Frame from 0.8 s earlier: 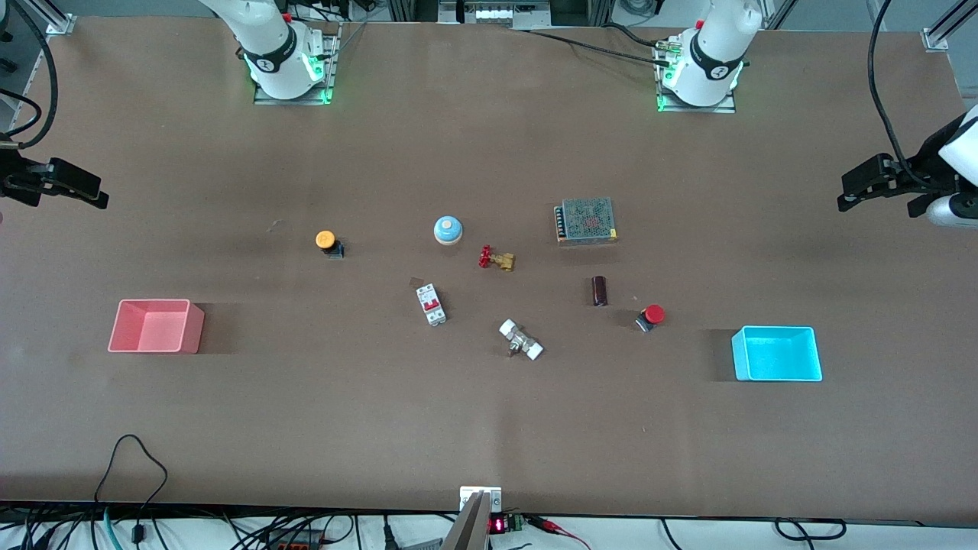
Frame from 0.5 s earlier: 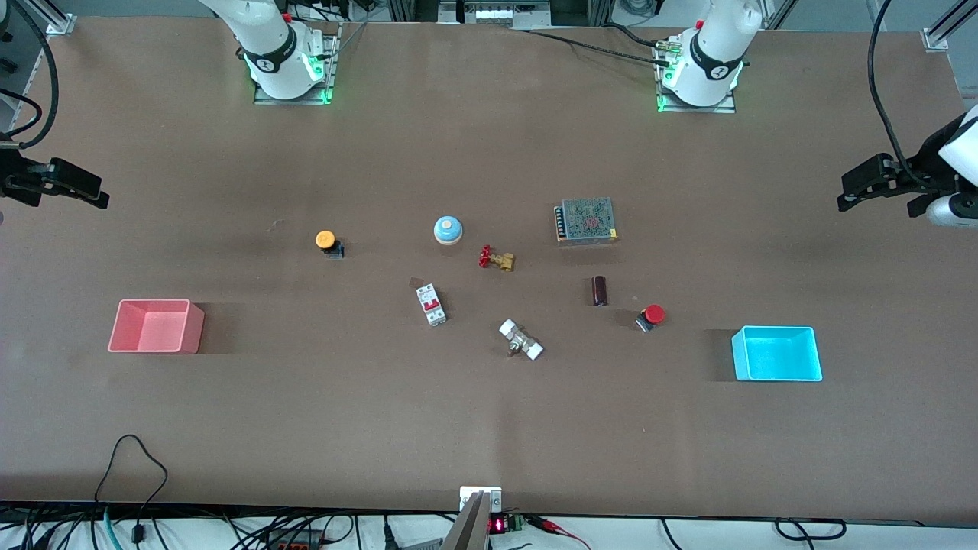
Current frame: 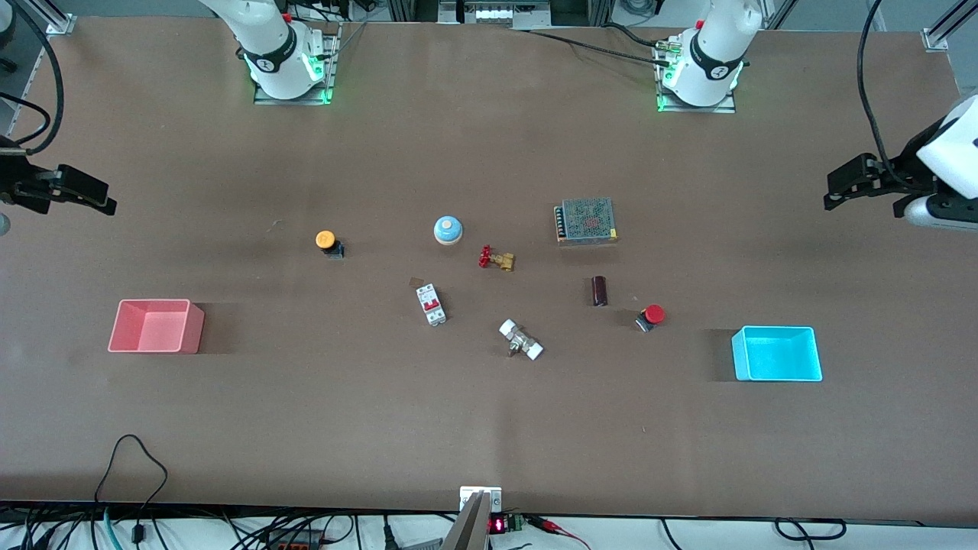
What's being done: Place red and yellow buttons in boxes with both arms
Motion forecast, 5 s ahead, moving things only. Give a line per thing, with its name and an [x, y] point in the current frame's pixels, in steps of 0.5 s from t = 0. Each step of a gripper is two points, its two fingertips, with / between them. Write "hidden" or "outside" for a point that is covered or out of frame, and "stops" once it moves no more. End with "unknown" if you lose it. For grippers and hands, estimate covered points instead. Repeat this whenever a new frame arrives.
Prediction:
yellow push button: [329, 243] [329, 243] [329, 243] [329, 243] [329, 243] [329, 243] [329, 243] [329, 243] [328, 244] [314, 251] [234, 283]
red push button: [649, 318] [649, 318] [649, 318] [649, 318] [649, 318] [649, 318] [649, 318] [649, 318] [696, 325] [746, 332] [777, 338]
robot's left gripper: [825, 205]/[889, 213] [746, 231]/[801, 239] [689, 261]/[738, 266] [663, 296]/[709, 299] [643, 309]/[685, 309] [635, 308]/[675, 308] [637, 311]/[668, 311] [643, 312]/[662, 312] [677, 320]/[697, 319] [739, 326]/[760, 326] [774, 329]/[794, 330]
robot's right gripper: [51, 209]/[112, 210] [117, 251]/[172, 251] [215, 256]/[267, 252] [265, 255]/[311, 253] [300, 241]/[341, 239] [305, 242]/[345, 241] [310, 243]/[347, 240] [317, 243]/[339, 239] [316, 245]/[337, 243] [316, 250]/[333, 249] [216, 283]/[235, 285]

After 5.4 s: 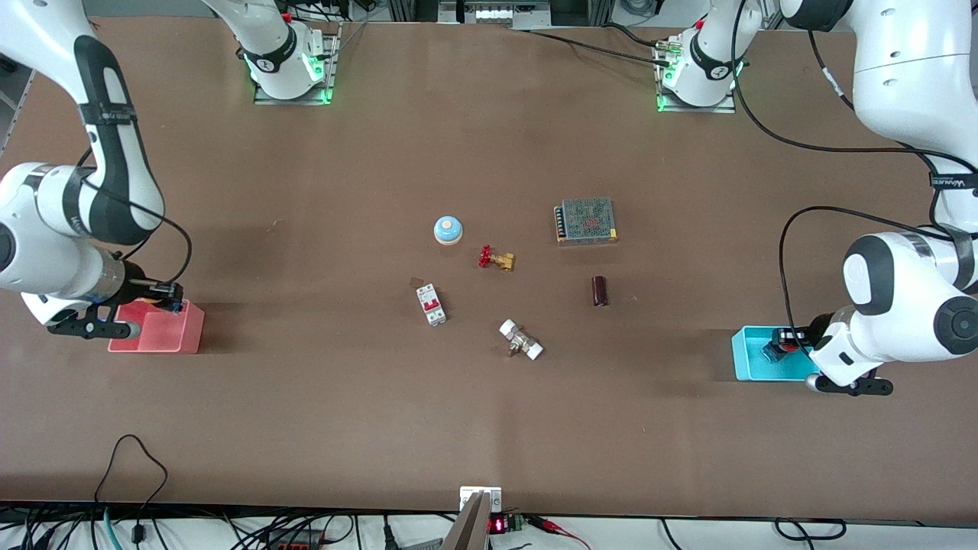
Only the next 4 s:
yellow push button: [167, 299] [149, 312] [149, 314] [156, 322] stops
robot's left gripper: [774, 340]/[794, 341] [767, 344]/[785, 345] [763, 346]/[793, 347] [765, 355]/[802, 357] [777, 349]/[825, 353] [831, 307]/[888, 307] [851, 274]/[911, 274] [838, 255]/[901, 257] [867, 226]/[934, 226]
robot's right gripper: [157, 295]/[177, 297] [135, 309]/[154, 310] [138, 307]/[157, 308] [149, 316]/[167, 316] [117, 323]/[160, 323] [80, 292]/[129, 290] [58, 231]/[115, 229] [33, 187]/[94, 187] [35, 172]/[95, 173]

